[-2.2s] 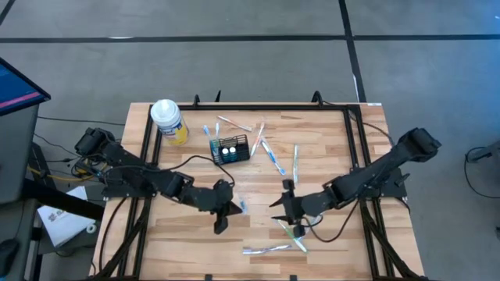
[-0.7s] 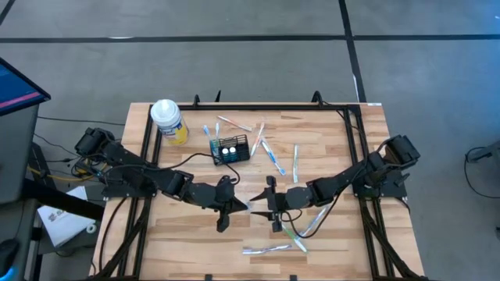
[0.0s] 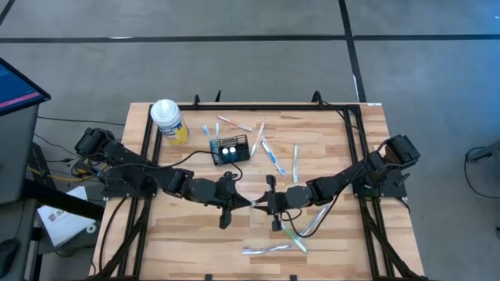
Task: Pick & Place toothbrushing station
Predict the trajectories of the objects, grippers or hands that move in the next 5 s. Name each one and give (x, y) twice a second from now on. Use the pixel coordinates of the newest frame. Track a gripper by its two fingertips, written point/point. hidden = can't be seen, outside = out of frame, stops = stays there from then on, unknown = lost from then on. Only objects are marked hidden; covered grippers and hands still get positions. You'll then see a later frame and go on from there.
purple wrapped toothbrush: (253, 206) (254, 205) (251, 197) (254, 165) (251, 141) (250, 128) (247, 125) (242, 129) (241, 131) stops
robot's left gripper: (251, 203)/(251, 203) (252, 201)/(252, 203) (246, 191)/(245, 196) stops
robot's right gripper: (250, 206)/(250, 205) (251, 204)/(251, 204) (249, 195)/(249, 195) (253, 165)/(253, 164) (247, 140)/(248, 140) (249, 124)/(249, 124) (243, 123)/(243, 123) (241, 124)/(241, 124) (239, 128)/(239, 128) stops

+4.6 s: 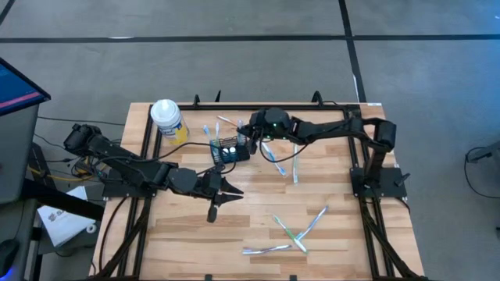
robot's right gripper: (238, 130)/(238, 130) (239, 133)/(239, 133) (238, 134)/(239, 133) (239, 135)/(239, 133) (239, 138)/(242, 130) (251, 140)/(255, 131) (267, 149)/(271, 140) (280, 168)/(284, 159) (284, 178)/(288, 169) stops

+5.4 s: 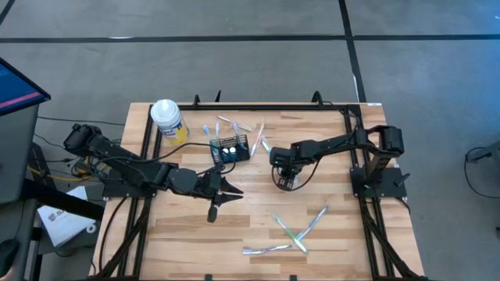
blue wrapped toothbrush: (273, 156) hidden hidden hidden hidden hidden hidden (276, 178) (275, 178) (274, 179) (264, 173)
robot's left gripper: (243, 193)/(243, 196) (244, 191)/(244, 195) (251, 193)/(251, 197) (252, 192)/(252, 195) (261, 183)/(261, 186) (267, 174)/(269, 184) (278, 172)/(280, 183) (279, 176)/(281, 186) (280, 182)/(280, 183) (277, 180)/(278, 180) (267, 173)/(267, 173)
robot's right gripper: (285, 176)/(286, 174) (290, 172)/(290, 172) (291, 169)/(291, 169) (290, 167)/(290, 167) (289, 171)/(289, 171) (290, 180)/(290, 180) (289, 185)/(289, 185) (288, 186)/(288, 186) (288, 186)/(288, 186) (288, 186)/(288, 185) (290, 178)/(290, 173)

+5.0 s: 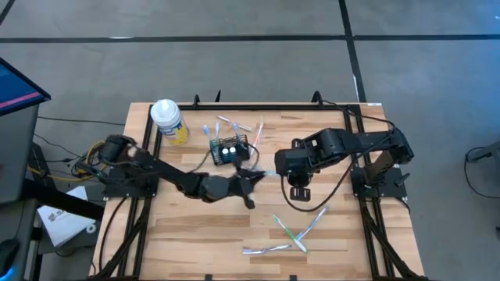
blue wrapped toothbrush: (264, 173) (243, 162) (224, 153) (217, 148) (217, 141) (217, 137) (218, 137) (216, 139) (213, 142) stops
robot's left gripper: (267, 173)/(267, 173) (244, 162)/(244, 163) (227, 152)/(227, 152) (219, 146)/(219, 147) (219, 140)/(219, 140) (219, 136)/(220, 137) (221, 135)/(221, 135) (217, 136)/(217, 136) (212, 136)/(212, 136) (217, 138)/(217, 138) (218, 139)/(218, 139)
robot's right gripper: (290, 178)/(290, 173) (294, 171)/(294, 166) (297, 172)/(298, 167) (304, 176)/(305, 171) (306, 185)/(307, 181) (308, 184)/(309, 180) stops

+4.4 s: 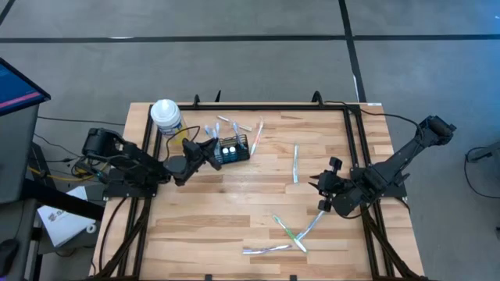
robot's left gripper: (217, 137)/(217, 137) (218, 139)/(218, 139) (219, 140)/(219, 141) (218, 140)/(222, 143) (216, 138)/(223, 144) (214, 140)/(220, 146) (215, 146)/(220, 152) (218, 149)/(222, 156) stops
robot's right gripper: (309, 182)/(310, 178) (309, 182)/(310, 178) (309, 182)/(310, 178) (309, 182)/(310, 178) (309, 183)/(310, 178) (307, 188)/(308, 184) (309, 212)/(309, 208) (318, 222)/(317, 217) (320, 223)/(318, 213) (322, 219)/(321, 212) (322, 216)/(322, 215)

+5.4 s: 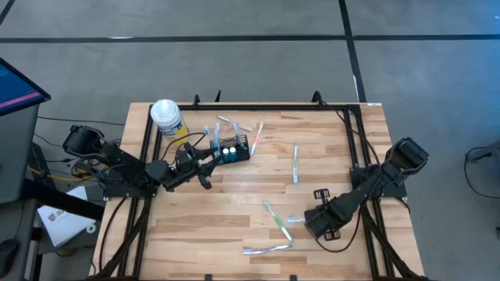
blue and lilac wrapped toothbrush: (310, 219) (303, 215) (289, 205) (275, 194) (269, 188) (267, 185) (265, 183) (262, 183) (262, 183) (260, 181) (257, 176)
robot's left gripper: (218, 149)/(222, 156) (218, 149)/(222, 156) (221, 155)/(224, 163) (223, 159)/(225, 168) (233, 164)/(235, 174) (250, 168)/(252, 179) (261, 176)/(261, 187) (262, 175)/(262, 186) (263, 178)/(263, 185) (263, 180)/(263, 181) (263, 179)/(263, 180)
robot's right gripper: (321, 215)/(321, 214) (317, 213)/(317, 213) (301, 207)/(301, 206) (279, 197)/(279, 197) (272, 189)/(272, 189) (270, 189)/(270, 188) (270, 187)/(270, 186) (267, 188)/(267, 187) (267, 187)/(267, 187) stops

